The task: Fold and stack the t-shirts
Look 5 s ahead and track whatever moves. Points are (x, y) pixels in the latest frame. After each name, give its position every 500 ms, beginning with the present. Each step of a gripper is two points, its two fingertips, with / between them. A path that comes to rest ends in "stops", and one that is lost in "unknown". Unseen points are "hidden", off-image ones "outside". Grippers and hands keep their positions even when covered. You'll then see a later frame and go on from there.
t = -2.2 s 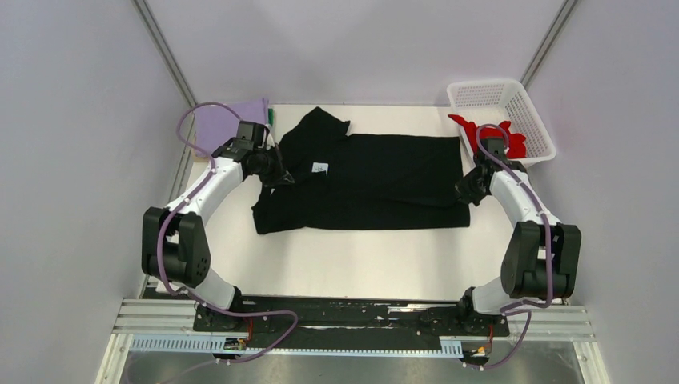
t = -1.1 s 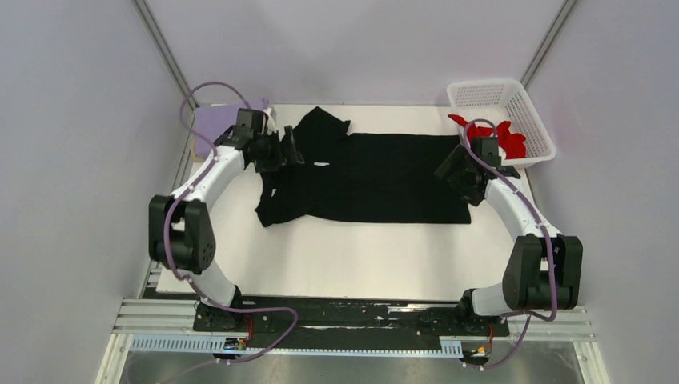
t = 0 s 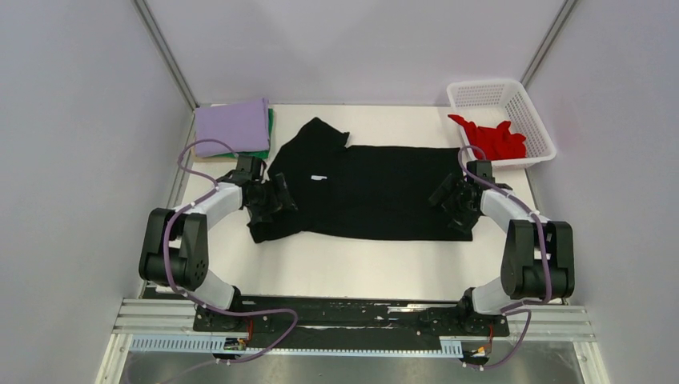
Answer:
black t-shirt: (358, 189) (357, 210) stops
robot's left gripper: (271, 220)/(295, 209) (260, 249)/(286, 236) (268, 270)/(294, 257) (259, 266)/(283, 248) (261, 253)/(284, 236) (279, 149)/(305, 140) (294, 135)/(319, 134) (302, 139)/(321, 140) (314, 142)/(315, 142) (310, 144)/(310, 144) (309, 135)/(309, 135)
robot's right gripper: (429, 207)/(451, 228) (434, 232)/(458, 255) (413, 224)/(438, 242) (423, 227)/(444, 250) (427, 221)/(450, 243) (435, 185)/(458, 205) (439, 188)/(463, 207) (439, 191)/(463, 209) (441, 191)/(466, 209) (441, 164)/(466, 180) (435, 161)/(456, 170)

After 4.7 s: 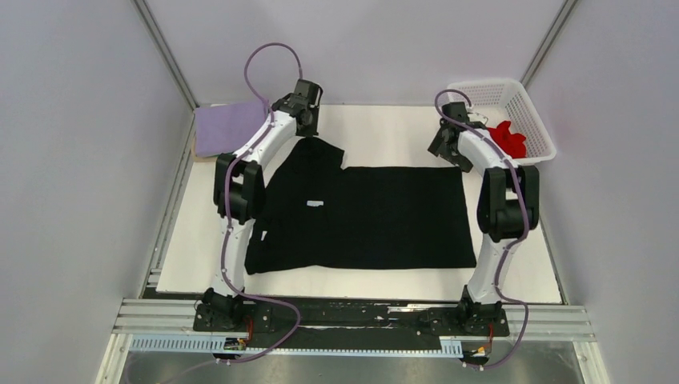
black t-shirt: (356, 214) (356, 215) (357, 216) (359, 219) (360, 226) (359, 232) (359, 233) (359, 233) (363, 225) (369, 203) (365, 191)
robot's left gripper: (309, 135)/(309, 135) (309, 144)/(309, 144) (309, 148)/(309, 148) (307, 163)/(307, 163) (298, 188)/(298, 188) (286, 208)/(286, 208) (281, 245)/(288, 244) (278, 238)/(305, 233) (306, 215)/(326, 200) (338, 144)/(353, 128) (358, 126)/(368, 114)
robot's right gripper: (440, 156)/(464, 169) (438, 163)/(456, 171) (450, 172)/(452, 173) (449, 173)/(449, 173) (448, 189)/(449, 190) (454, 197)/(455, 197) (449, 211)/(464, 217) (452, 202)/(480, 220) (407, 200)/(434, 214) (379, 226)/(405, 237) (353, 247)/(379, 250)

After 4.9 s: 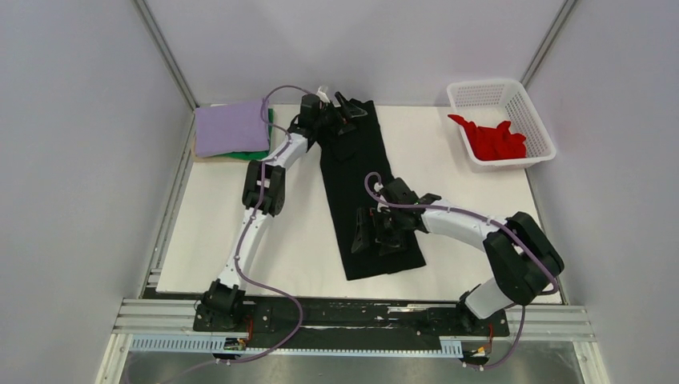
black t-shirt: (365, 191) (365, 191) (365, 191) (365, 191) (365, 191) (365, 191) (364, 191) (363, 193) (360, 200) (359, 194) (356, 180)
robot's left gripper: (356, 127)/(367, 114) (355, 127)/(370, 119) (348, 229)/(369, 242) (337, 272)/(349, 282) (349, 274)/(353, 277) (351, 275)/(351, 275) (348, 277)/(348, 277) (345, 278)/(345, 278) (317, 295)/(317, 295) (330, 262)/(330, 262) (328, 213)/(328, 213)
robot's right gripper: (353, 250)/(379, 253) (380, 206)/(406, 216) (408, 223)/(435, 238) (408, 234)/(434, 249) (409, 240)/(434, 256) (412, 254)/(427, 265) (411, 261)/(420, 267) (413, 265)/(414, 266) (398, 292)/(399, 292) (387, 252)/(388, 252) (386, 204)/(387, 204)

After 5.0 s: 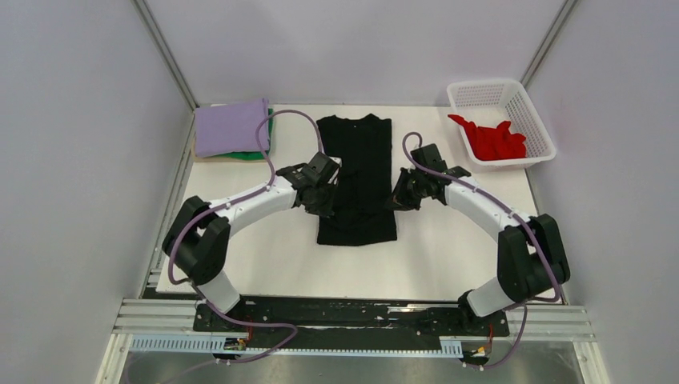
black t-shirt: (356, 180) (356, 174) (356, 168) (356, 166) (356, 165) (356, 165) (356, 165) (359, 181) (347, 202) (341, 197) (341, 190)
robot's left gripper: (328, 214)/(328, 214) (324, 187)/(324, 187) (325, 178)/(325, 178) (310, 163)/(336, 164) (302, 197)/(328, 195) (311, 214)/(330, 213) (320, 216)/(326, 215) (323, 225)/(323, 225) (313, 244)/(313, 244) (305, 197)/(305, 197) (304, 167)/(304, 167)
robot's right gripper: (386, 206)/(387, 207) (389, 178)/(390, 179) (389, 172)/(390, 173) (382, 159)/(403, 171) (379, 180)/(403, 190) (386, 209)/(402, 217) (392, 212)/(395, 214) (392, 228)/(392, 228) (385, 250)/(386, 251) (382, 193)/(383, 194) (384, 168)/(384, 169)

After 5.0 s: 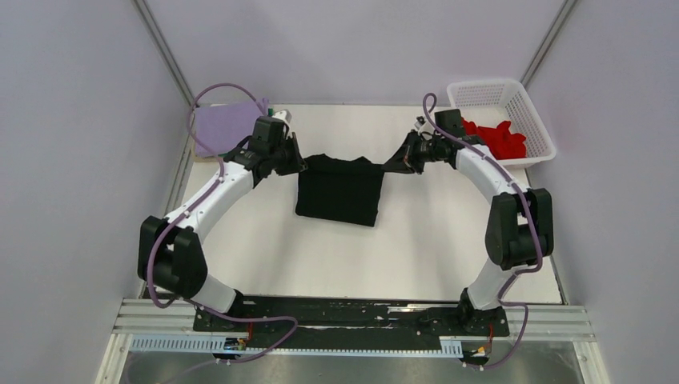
robot's left gripper: (304, 166)/(304, 166) (312, 158)/(312, 158) (300, 156)/(322, 150) (315, 161)/(336, 153) (317, 196)/(337, 188) (320, 200)/(341, 194) (316, 169)/(336, 160) (315, 173)/(335, 164) (288, 175)/(313, 168) (301, 187)/(325, 183) (316, 175)/(316, 175)
robot's right gripper: (384, 167)/(385, 168) (387, 162)/(388, 162) (381, 149)/(393, 161) (369, 142)/(384, 157) (357, 150)/(370, 168) (359, 142)/(373, 158) (358, 177)/(370, 194) (361, 192)/(377, 209) (399, 164)/(419, 177) (423, 182)/(449, 196) (435, 184)/(462, 199)

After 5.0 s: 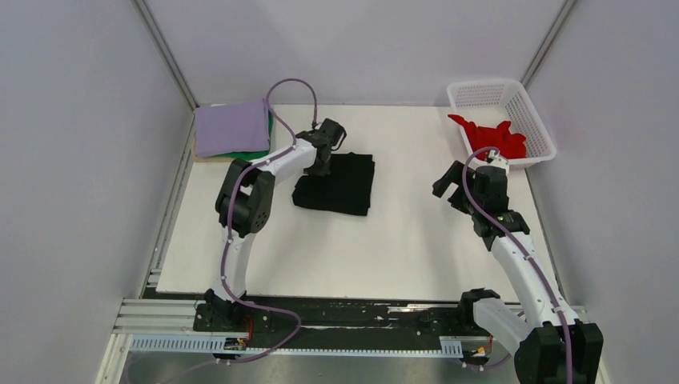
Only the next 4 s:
black t-shirt: (336, 182) (300, 146) (269, 121) (256, 106) (252, 107) (245, 115) (238, 120) stops
robot's left gripper: (313, 173)/(313, 173) (283, 124)/(283, 124) (258, 100)/(258, 100) (252, 85)/(252, 85) (244, 84)/(244, 84) (229, 94)/(229, 94) (193, 100)/(220, 106) (210, 107)/(238, 102) (252, 182)/(279, 177)

